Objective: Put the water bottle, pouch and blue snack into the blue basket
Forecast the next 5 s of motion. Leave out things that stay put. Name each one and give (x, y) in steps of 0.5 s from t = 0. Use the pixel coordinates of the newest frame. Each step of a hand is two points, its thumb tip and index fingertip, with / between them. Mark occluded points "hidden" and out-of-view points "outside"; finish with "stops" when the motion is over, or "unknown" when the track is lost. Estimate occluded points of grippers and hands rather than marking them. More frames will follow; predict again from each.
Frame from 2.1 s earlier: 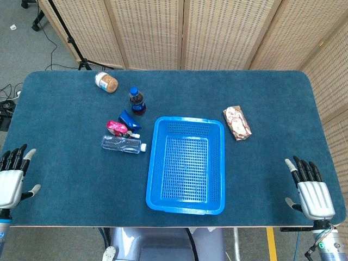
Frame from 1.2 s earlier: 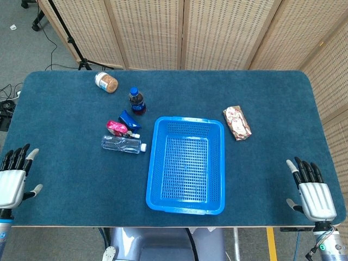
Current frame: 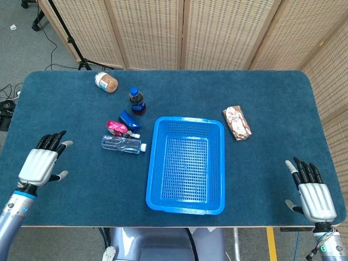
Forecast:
clear water bottle: (123, 144) (123, 144) (123, 144) (123, 144) (123, 144) (123, 144) (124, 146) (124, 149) (122, 159) (119, 171) (118, 172)
pink and white spouted pouch: (120, 130) (120, 130) (120, 130) (120, 130) (120, 130) (120, 130) (120, 132) (120, 136) (120, 141) (120, 145) (120, 145)
left robot hand: (66, 172)/(71, 142) (79, 162)/(85, 138) (95, 155)/(100, 131) (108, 157)/(114, 133) (114, 157)/(120, 135) (117, 158)/(123, 136) (118, 161)/(125, 139) (117, 166)/(125, 144) (107, 179)/(116, 157) (113, 171)/(123, 145) (116, 182)/(126, 157)
right robot hand: (287, 201)/(287, 162) (286, 202)/(286, 162) (286, 201)/(286, 161) (287, 201)/(289, 161) (290, 200)/(295, 159) (294, 199)/(299, 158) stops

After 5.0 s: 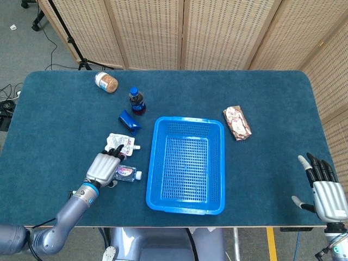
clear water bottle: (118, 172) (116, 173) (114, 173) (110, 171) (107, 161) (113, 148) (148, 145) (177, 152) (171, 149) (177, 159) (177, 159)
left robot hand: (116, 182)/(126, 157) (116, 187)/(127, 163) (116, 188)/(128, 167) (115, 184)/(126, 164) (114, 171)/(124, 149) (121, 156)/(131, 132) (156, 151)/(168, 125) (181, 159)/(195, 135) (168, 159)/(184, 129) (133, 150)/(145, 116) (101, 165)/(116, 134)
right robot hand: (293, 197)/(300, 157) (293, 197)/(300, 156) (294, 197)/(301, 156) (294, 197)/(301, 156) (294, 197)/(302, 156) (295, 196)/(303, 156) (297, 196)/(307, 155) (301, 195)/(314, 155) (301, 196)/(313, 155) (299, 196)/(309, 156) (294, 197)/(303, 157)

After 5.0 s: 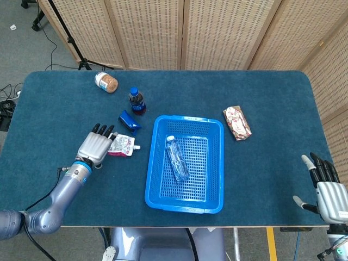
pink and white spouted pouch: (120, 145) (120, 145) (120, 145) (121, 148) (122, 139) (133, 127) (171, 139) (185, 159) (196, 164) stops
left robot hand: (101, 165)/(116, 134) (105, 163)/(120, 133) (109, 159)/(121, 131) (115, 158)/(125, 135) (117, 150)/(126, 126) (127, 140)/(136, 113) (164, 152)/(176, 124) (173, 164)/(187, 135) (152, 155)/(165, 126) (107, 150)/(123, 120) (103, 147)/(118, 117)
right robot hand: (294, 197)/(303, 157) (295, 196)/(304, 156) (296, 196)/(306, 155) (296, 195)/(307, 155) (296, 195)/(306, 155) (297, 195)/(308, 155) (300, 195)/(313, 154) (302, 196)/(315, 154) (301, 196)/(314, 155) (299, 197)/(310, 156) (298, 196)/(309, 156)

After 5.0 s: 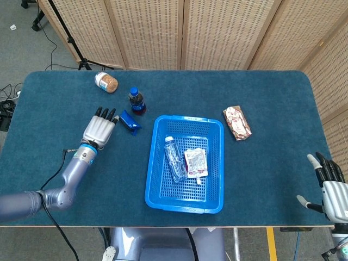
blue snack packet: (129, 122) (129, 122) (129, 122) (129, 131) (128, 134) (127, 134) (127, 134) (126, 136) (122, 138) (118, 135) (122, 122)
left robot hand: (103, 147)/(118, 117) (111, 146)/(125, 117) (119, 142)/(131, 115) (113, 157)/(129, 127) (98, 162)/(117, 130) (100, 150)/(118, 118) (110, 146)/(129, 118) (115, 147)/(132, 123) (113, 145)/(126, 125) (108, 141)/(121, 120) (110, 132)/(122, 106)

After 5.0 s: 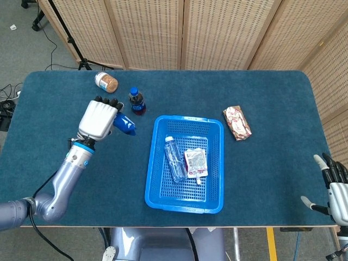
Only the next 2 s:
blue snack packet: (122, 122) (165, 144) (188, 149) (196, 144) (197, 141)
left robot hand: (110, 132)/(122, 106) (154, 151)/(167, 127) (162, 159)/(178, 131) (127, 159)/(139, 125) (76, 174)/(79, 138)
right robot hand: (302, 197)/(315, 156) (307, 196)/(323, 155) (308, 196)/(324, 154) (302, 196)/(315, 155) (291, 199)/(296, 158)

